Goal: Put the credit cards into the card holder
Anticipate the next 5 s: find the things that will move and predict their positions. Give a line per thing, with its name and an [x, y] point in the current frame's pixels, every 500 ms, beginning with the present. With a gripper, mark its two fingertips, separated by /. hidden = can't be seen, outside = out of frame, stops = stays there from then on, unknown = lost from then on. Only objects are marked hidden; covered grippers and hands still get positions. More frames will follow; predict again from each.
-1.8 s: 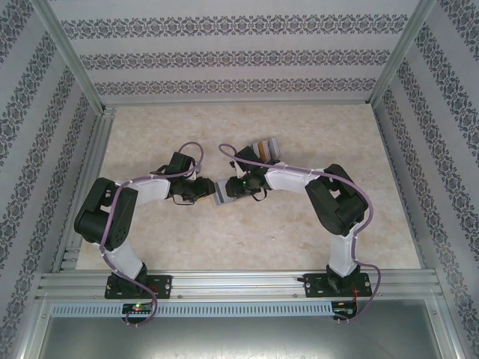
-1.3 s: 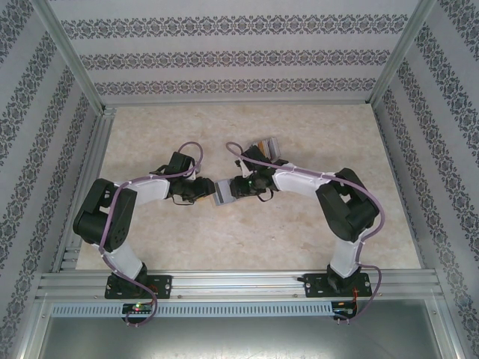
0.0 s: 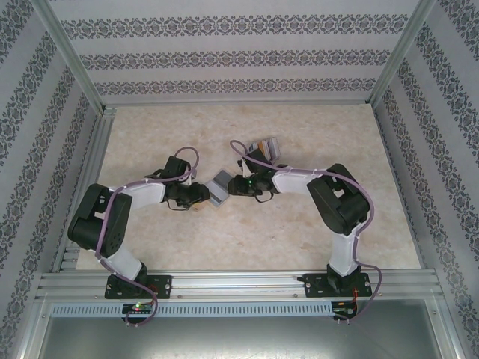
robot's left gripper: [202, 201]/[209, 198] [221, 214]/[229, 211] [227, 192]/[236, 189] [237, 167]/[247, 164] [241, 155]/[251, 152] [243, 145]/[253, 142] [243, 154]/[252, 151] [244, 157]/[253, 154] stops
robot's right gripper: [230, 191]/[238, 191] [218, 180]/[225, 180] [240, 156]/[249, 157] [275, 145]/[284, 146] [275, 145]/[284, 147] [275, 142]/[283, 145] [272, 145]/[281, 148] [270, 148]/[279, 151] [269, 148]/[277, 150] stops

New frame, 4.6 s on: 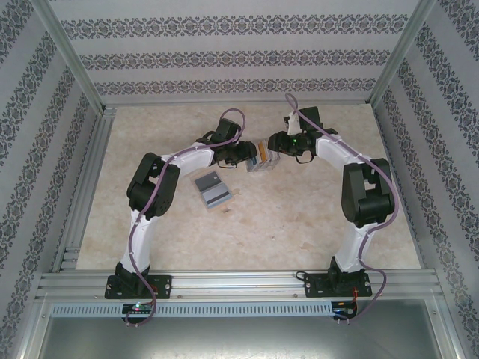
black credit card: hidden hidden hidden hidden hidden hidden [272, 146] [273, 146] [275, 145] [276, 142] [258, 157]
robot's left gripper: [245, 158]/[255, 154] [245, 158]/[255, 154] [245, 158]/[255, 154] [245, 158]/[255, 155] [245, 158]/[255, 155] [245, 159]/[254, 155] [245, 159]/[254, 155] [245, 159]/[254, 155] [245, 159]/[254, 155] [244, 159]/[254, 155] [219, 151]/[230, 147]
robot's right gripper: [269, 146]/[277, 148] [272, 145]/[281, 147] [268, 147]/[278, 149] [264, 148]/[274, 149] [265, 146]/[274, 147] [268, 146]/[273, 147] [270, 147]/[273, 147] [272, 147]/[274, 147] [274, 145]/[275, 145] [280, 142]/[280, 142] [277, 149]/[277, 149]

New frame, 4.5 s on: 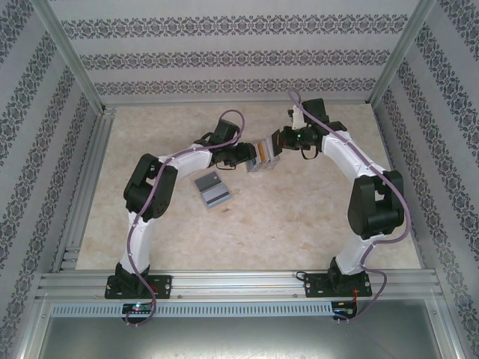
open card holder with clear sleeves: [213, 190] [213, 190] [213, 190] [213, 190] [220, 196] [222, 196] [222, 196] [222, 196] [223, 195] [224, 196] [226, 198]
black credit card: [276, 142] [258, 157] [240, 172] [230, 181] [227, 185] [226, 190] [226, 193] [226, 194] [224, 194] [225, 195] [228, 197]
robot's left gripper: [244, 159]/[254, 155] [220, 151]/[231, 147] [195, 169]/[204, 164] [195, 174]/[205, 169] [197, 196]/[206, 191] [198, 199]/[208, 193] [198, 199]/[208, 194] [200, 204]/[209, 199] [200, 204]/[210, 199] [201, 205]/[211, 200] [201, 201]/[211, 195]
robot's right gripper: [279, 142]/[280, 142] [277, 148]/[278, 148] [237, 181]/[237, 182] [234, 179]/[235, 179] [232, 184]/[232, 184] [231, 189]/[232, 189] [230, 193]/[230, 193] [231, 194]/[231, 194] [227, 193]/[228, 193] [225, 194]/[225, 194] [224, 194]/[229, 197]

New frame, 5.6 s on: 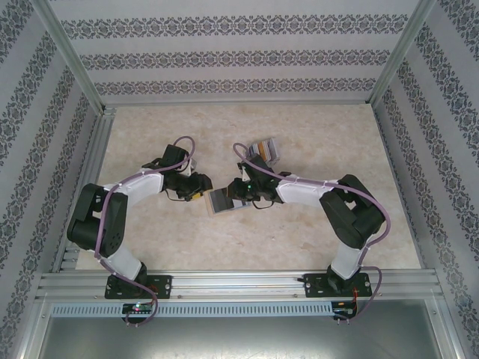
black credit card: [228, 198] [228, 198] [218, 202] stops
robot's left gripper: [203, 195]/[212, 189] [204, 199]/[213, 194] [204, 201]/[213, 196] [202, 198]/[211, 193] [215, 194]/[224, 189] [221, 199]/[230, 195] [224, 197]/[233, 192] stops
robot's right gripper: [229, 193]/[233, 194] [227, 196]/[230, 196] [219, 199]/[222, 200] [226, 192]/[230, 192] [239, 196]/[244, 197] [240, 199]/[246, 200] [240, 199]/[246, 200] [238, 198]/[244, 199] [238, 196]/[244, 197] [236, 196]/[241, 198] [234, 194]/[239, 197]

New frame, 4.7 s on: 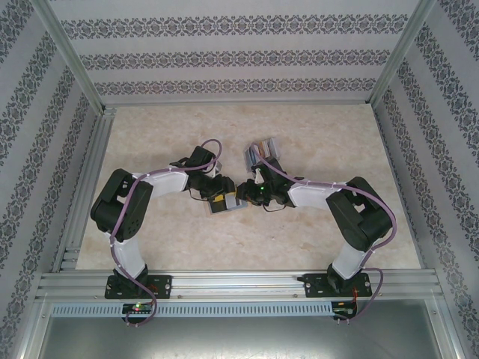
robot's left gripper: [226, 197]/[235, 193] [225, 195]/[234, 190] [220, 192]/[230, 187] [203, 193]/[212, 188] [190, 195]/[199, 189] [202, 181]/[210, 176] [219, 171]/[227, 166] [234, 166]/[242, 161] [242, 162]/[250, 158] [248, 161]/[256, 157] [249, 162]/[257, 157]
robot's right gripper: [235, 195]/[240, 198] [233, 193]/[238, 196] [230, 191]/[235, 193] [213, 191]/[218, 193] [213, 183]/[218, 185] [252, 160]/[258, 162] [272, 147]/[279, 149] [273, 142]/[281, 145] [273, 143]/[281, 145] [271, 144]/[280, 147] [267, 143]/[276, 146]

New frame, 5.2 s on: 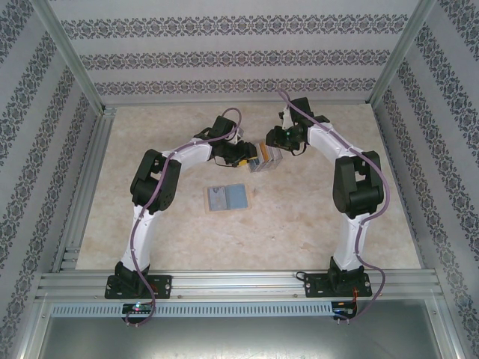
white credit card with black stripe: [275, 148] [275, 148] [276, 146] [277, 144] [279, 136] [253, 172] [241, 187] [233, 196] [231, 197] [226, 197] [222, 198]
robot's left gripper: [249, 161]/[257, 157] [249, 162]/[257, 157] [249, 162]/[257, 157] [248, 163]/[257, 158] [242, 158]/[250, 153] [209, 184]/[218, 179] [201, 203]/[210, 198] stops
robot's right gripper: [268, 143]/[276, 146] [270, 142]/[275, 144] [273, 144]/[276, 144] [277, 142]/[278, 142] [283, 132]/[283, 132] [259, 167]/[259, 167] [240, 189]/[240, 189] [237, 192]/[238, 192] [236, 194]/[236, 194] [234, 193]/[234, 193] [228, 194]/[229, 194]

